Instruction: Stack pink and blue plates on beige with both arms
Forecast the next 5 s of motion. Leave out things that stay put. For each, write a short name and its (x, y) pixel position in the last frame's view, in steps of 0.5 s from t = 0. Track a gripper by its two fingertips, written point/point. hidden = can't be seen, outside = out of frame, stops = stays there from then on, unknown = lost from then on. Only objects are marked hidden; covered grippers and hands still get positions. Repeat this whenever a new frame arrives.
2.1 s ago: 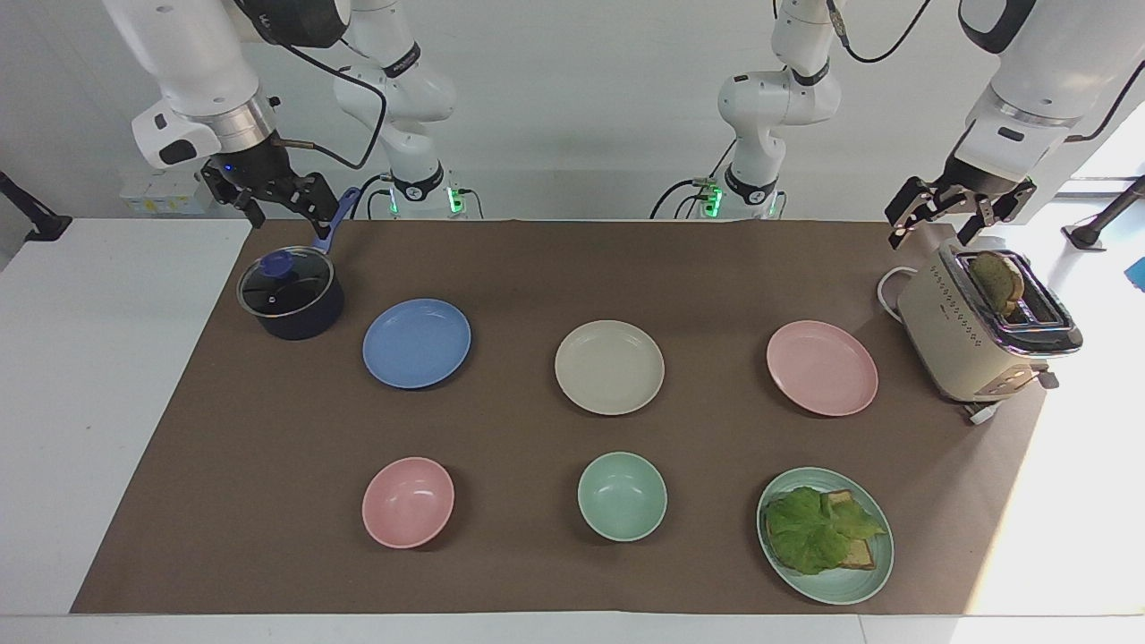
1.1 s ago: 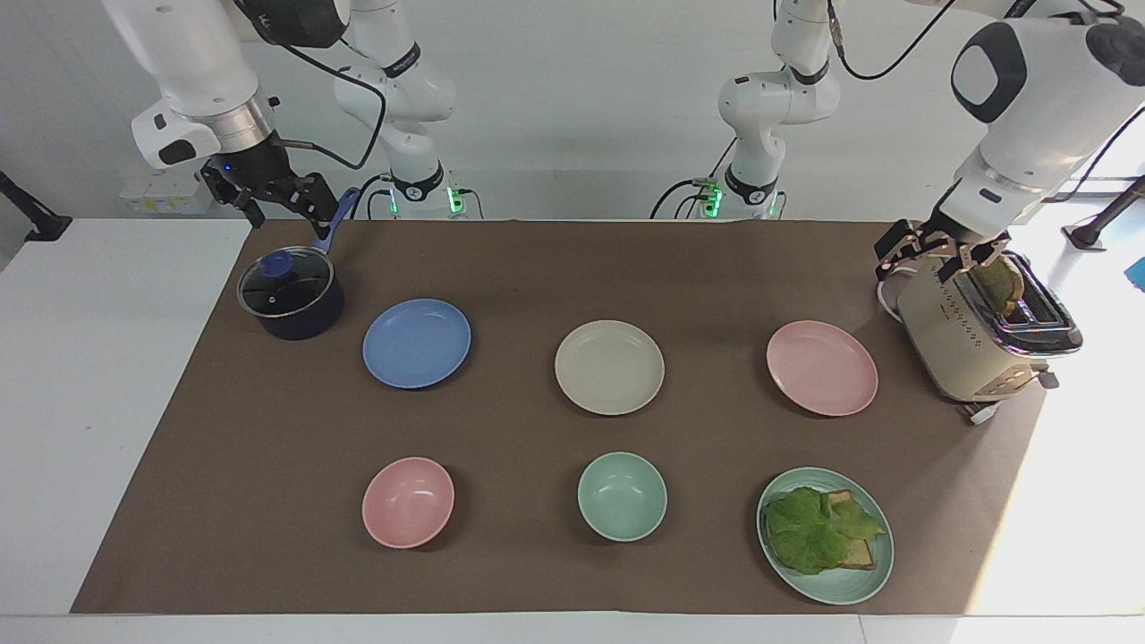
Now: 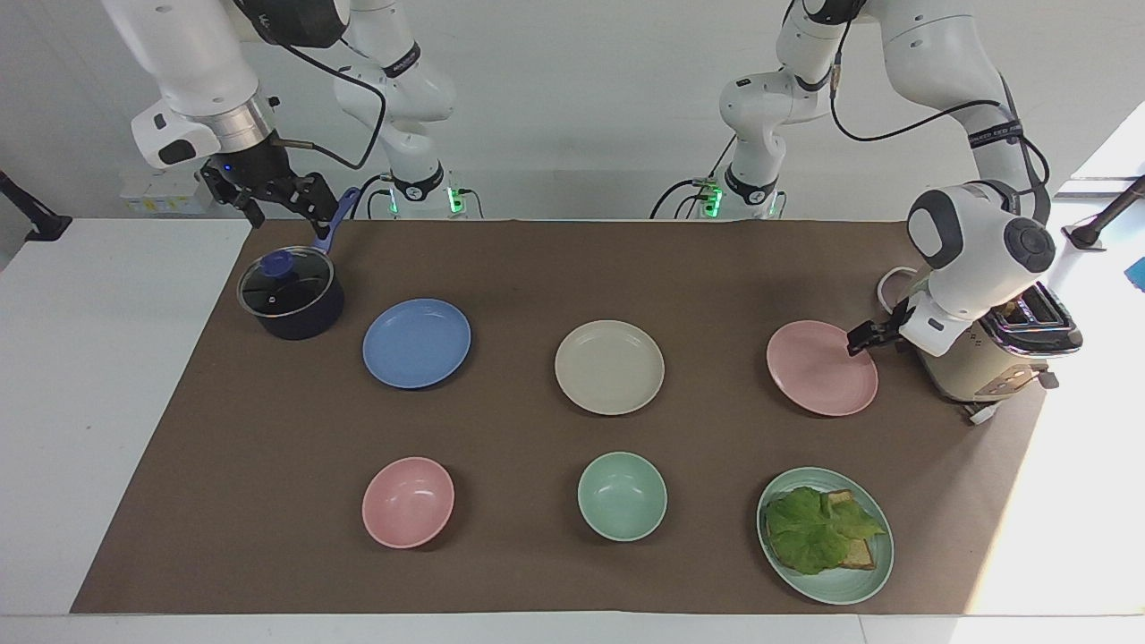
pink plate: (821, 367) (821, 367) (821, 366) (807, 327) (699, 333) (623, 352) (610, 363) stops
robot's left gripper: (851, 354)/(894, 349) (839, 351)/(879, 343) (849, 349)/(859, 347) (858, 307)/(860, 307) (725, 312)/(728, 312) (667, 331)/(670, 330) (699, 349)/(736, 340) (844, 314)/(905, 313) (866, 267)/(932, 267) (883, 270)/(948, 267) (883, 270)/(948, 267)
robot's right gripper: (261, 224)/(323, 234) (261, 224)/(322, 235) (261, 224)/(322, 235) (261, 224)/(322, 235) (259, 224)/(321, 235) (258, 224)/(319, 235) (258, 224)/(319, 235) (258, 224)/(319, 235) (253, 224)/(314, 236) (265, 253)/(324, 264) (307, 313)/(359, 321)

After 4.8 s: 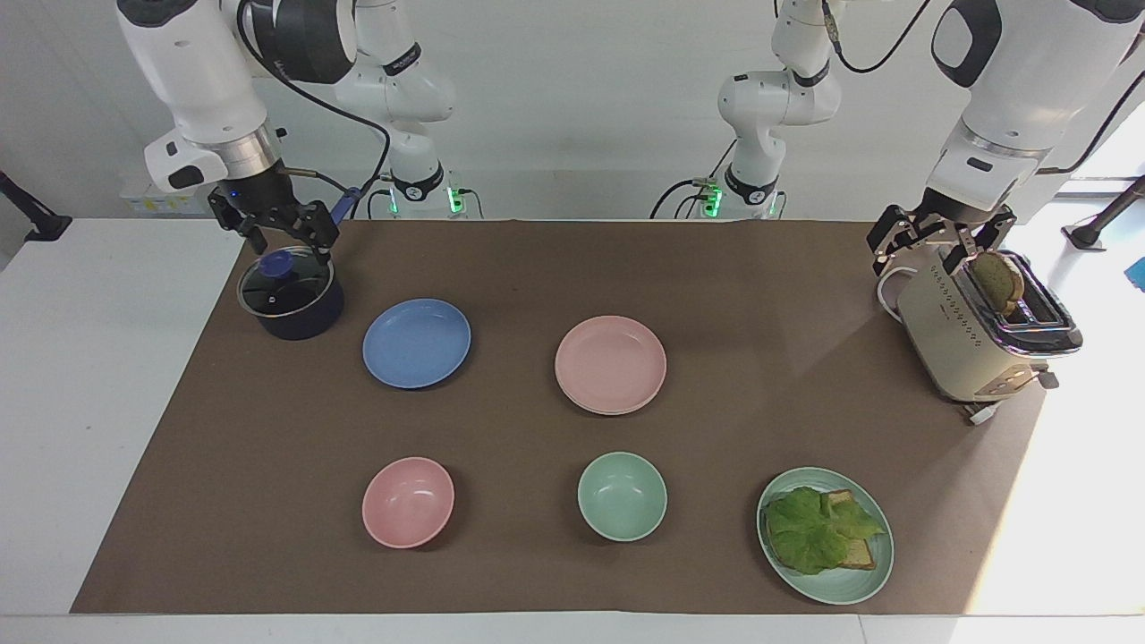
blue plate: (417, 342) (417, 342) (417, 342) (417, 342) (417, 342) (429, 347) (469, 340) (523, 338) (583, 342) (604, 350) (608, 352)
robot's right gripper: (285, 287)/(340, 297) (317, 318)/(367, 325) (340, 339)/(388, 342) (346, 340)/(392, 342) (363, 348)/(380, 349) (376, 340)/(379, 340) (434, 329)/(437, 330) (483, 333)/(486, 333) (526, 333)/(528, 333) (554, 346)/(557, 346) (556, 347)/(560, 347)

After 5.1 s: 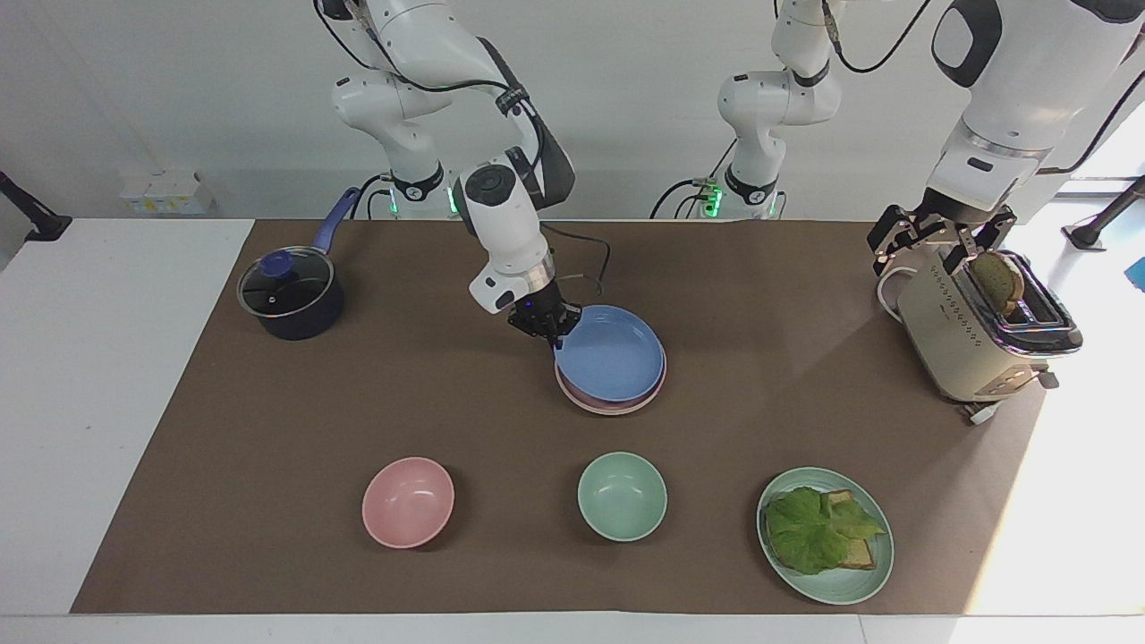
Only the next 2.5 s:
robot's right gripper: (555, 348)/(563, 347) (516, 345)/(561, 344) (370, 300)/(420, 309) (258, 235)/(315, 250) (246, 227)/(308, 242) (255, 231)/(318, 242)

